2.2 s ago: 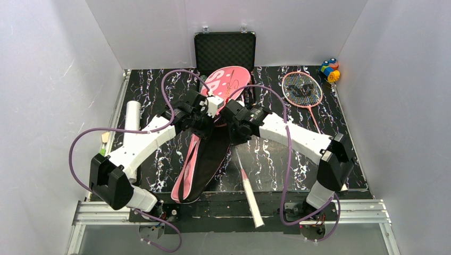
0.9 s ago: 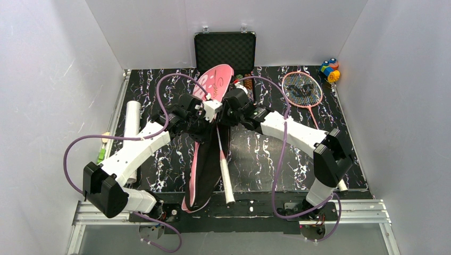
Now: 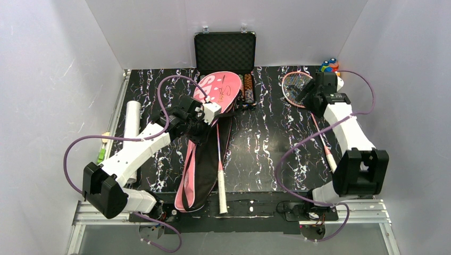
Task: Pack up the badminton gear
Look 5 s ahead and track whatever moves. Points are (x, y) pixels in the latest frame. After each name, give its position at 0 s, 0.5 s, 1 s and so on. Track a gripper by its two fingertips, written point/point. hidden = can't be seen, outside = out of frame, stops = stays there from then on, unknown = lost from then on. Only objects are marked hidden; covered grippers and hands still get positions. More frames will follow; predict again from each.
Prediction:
pink badminton racket: (316, 127) (316, 127) (316, 127) (310, 127) (309, 127) (309, 127) (304, 127) (289, 127) (280, 129) (275, 136) (273, 159)
robot's left gripper: (206, 141)/(206, 141) (205, 140)/(205, 140) (205, 139)/(205, 139) (203, 138)/(203, 138) (202, 136)/(202, 136) (201, 135)/(201, 135) (201, 135)/(201, 135) (200, 135)/(200, 135) (200, 134)/(200, 134) (201, 136)/(201, 136) (205, 131)/(205, 131)
robot's right gripper: (298, 99)/(311, 111) (307, 117)/(321, 125) (309, 122)/(324, 128) (297, 118)/(307, 124) (291, 119)/(302, 125) (301, 123)/(314, 130) (301, 129)/(305, 131) (288, 127)/(290, 129) (278, 131)/(283, 134) (274, 142)/(274, 142) (276, 175)/(276, 175)

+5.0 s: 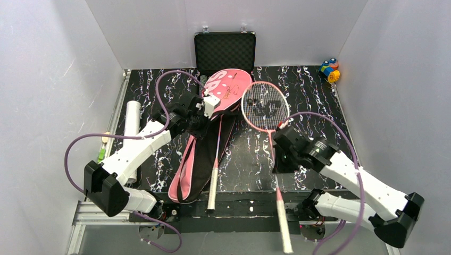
pink racket bag: (211, 132) (213, 127) (211, 127) (209, 128) (207, 129) (203, 128) (198, 125) (202, 128) (207, 131) (209, 133) (211, 136)
pink badminton racket: (219, 137) (223, 131) (218, 131) (215, 132) (214, 132) (211, 130) (204, 127) (208, 131) (212, 136) (214, 139) (215, 142)
pink badminton racket: (273, 159) (271, 177) (246, 171) (235, 152) (225, 138) (216, 132) (206, 127) (209, 131) (213, 135) (215, 138) (217, 141)
robot's left gripper: (205, 132)/(205, 132) (205, 123)/(205, 123) (204, 123)/(204, 123) (204, 125)/(204, 125) (200, 122)/(200, 122) (203, 125)/(203, 125) (202, 125)/(202, 125) (204, 128)/(204, 128) stops
robot's right gripper: (275, 171)/(275, 171) (278, 197)/(278, 197) (250, 182)/(250, 182) (231, 149)/(231, 149) (219, 136)/(219, 136) (215, 127)/(215, 127) (205, 131)/(206, 131) (211, 125)/(219, 128) (226, 129)/(238, 133) (222, 134)/(232, 138) (226, 138)/(226, 138)

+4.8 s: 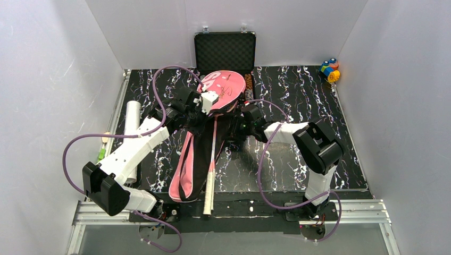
pink racket bag: (209, 133) (215, 140) (221, 142) (222, 142) (223, 143) (223, 142) (222, 146) (221, 149) (222, 152) stops
pink badminton racket: (214, 139) (217, 147) (221, 148) (222, 147) (222, 148) (221, 147) (219, 149) (218, 152) stops
pink badminton racket: (215, 138) (220, 145) (224, 146) (224, 145) (225, 146) (223, 145) (220, 147) (220, 150) stops
robot's left gripper: (202, 129)/(203, 129) (198, 129)/(209, 138) (206, 134)/(219, 147) (209, 143)/(220, 157) (217, 148)/(228, 161) (218, 152)/(224, 161) (214, 156)/(214, 156) (212, 160)/(212, 160) (211, 164)/(211, 164) stops
robot's right gripper: (223, 137)/(224, 137) (229, 136)/(229, 136) (231, 137)/(231, 137) (229, 131)/(229, 131) (228, 132)/(228, 132) (226, 132)/(226, 132) (239, 118)/(245, 125) (257, 113)/(264, 121) (266, 112)/(271, 116) (262, 115)/(265, 117) (262, 115)/(264, 117)

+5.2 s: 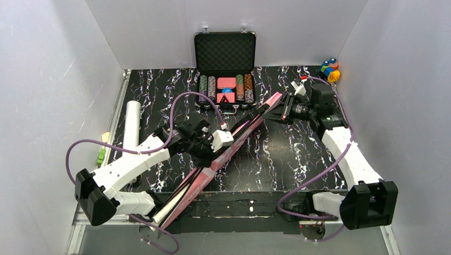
pink racket bag: (223, 154) (221, 155) (219, 156) (223, 149) (227, 134) (228, 119) (227, 120) (227, 120) (225, 123) (216, 158) (211, 180)
pink badminton racket: (220, 154) (217, 156) (215, 157) (219, 150) (223, 138) (225, 123) (225, 123) (225, 123) (225, 126) (221, 156) (221, 177)
pink badminton racket: (222, 151) (220, 154) (217, 154) (222, 148) (225, 136) (225, 121) (225, 121) (225, 121) (225, 124) (219, 155) (218, 176)
robot's left gripper: (210, 165)/(210, 165) (209, 166)/(209, 166) (209, 165)/(209, 165) (211, 159)/(211, 159) (219, 145)/(220, 145) (224, 127)/(224, 127) (225, 126)/(225, 126) (224, 125)/(224, 125) (224, 127)/(224, 127) (208, 124)/(215, 134) (200, 136)/(204, 153)
robot's right gripper: (263, 115)/(263, 116) (259, 122)/(259, 122) (241, 138)/(241, 138) (223, 150)/(223, 150) (221, 151)/(226, 152) (220, 159)/(234, 152) (203, 148)/(221, 138) (215, 140)/(222, 136) (226, 141)/(226, 141) (244, 158)/(244, 158) (247, 168)/(247, 168)

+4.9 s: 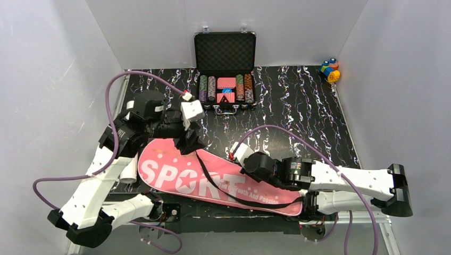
pink racket bag: (211, 180) (209, 182) (209, 183) (209, 181) (209, 177) (206, 154) (215, 148) (222, 149) (222, 147) (221, 141) (221, 138)
pink badminton racket: (221, 177) (219, 180) (218, 180) (219, 178) (219, 174) (217, 152) (223, 147) (227, 146) (227, 144) (225, 136) (225, 131)
pink badminton racket: (218, 175) (216, 178) (216, 178) (216, 176) (217, 172) (214, 150) (221, 145) (225, 146) (225, 143) (224, 135) (223, 131)
robot's left gripper: (200, 129)/(206, 144) (205, 140)/(207, 155) (206, 146)/(205, 162) (207, 144)/(205, 159) (205, 141)/(204, 156) (202, 127)/(203, 145) (203, 123)/(202, 141) (203, 135)/(201, 150) (207, 143)/(207, 143) (206, 137)/(206, 137) (206, 135)/(206, 135)
robot's right gripper: (249, 166)/(249, 166) (243, 179)/(252, 167) (236, 169)/(246, 163) (232, 177)/(238, 176) (235, 168)/(235, 168) (238, 154)/(238, 153) (236, 148)/(236, 148) (233, 147)/(233, 146) (234, 145)/(236, 142) (271, 102)/(293, 97) (322, 106)/(322, 106)

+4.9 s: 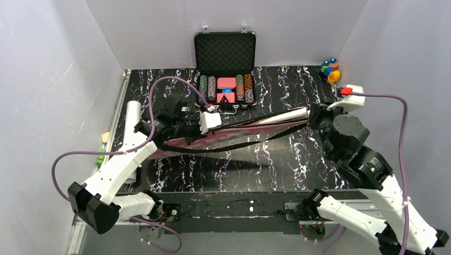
pink racket bag: (221, 138) (222, 136) (223, 136) (223, 136) (221, 136) (221, 137) (221, 135) (219, 130) (220, 125) (221, 120) (222, 118)
pink badminton racket: (224, 132) (227, 130) (228, 130) (228, 130) (225, 131) (223, 132) (224, 132) (221, 128) (223, 122) (224, 117) (225, 115)
pink badminton racket: (223, 131) (225, 129) (225, 129) (225, 129) (223, 130) (221, 131) (222, 131) (220, 128) (221, 122) (223, 117) (223, 115)
robot's left gripper: (207, 135)/(207, 135) (203, 135)/(203, 135) (203, 135)/(203, 135) (203, 135)/(203, 135) (203, 135)/(203, 135) (201, 137)/(201, 137) (203, 135)/(204, 136) (205, 130)/(205, 131) (212, 120)/(212, 121) (214, 122)/(214, 122) (215, 118)/(216, 118)
robot's right gripper: (311, 103)/(315, 103) (326, 108)/(326, 108) (314, 105)/(314, 105) (322, 106)/(322, 106) (316, 101)/(316, 101) (303, 111)/(303, 111) (315, 101)/(317, 103) (282, 104)/(288, 107) (236, 118)/(243, 118) (220, 115)/(227, 113) (215, 115)/(220, 113)

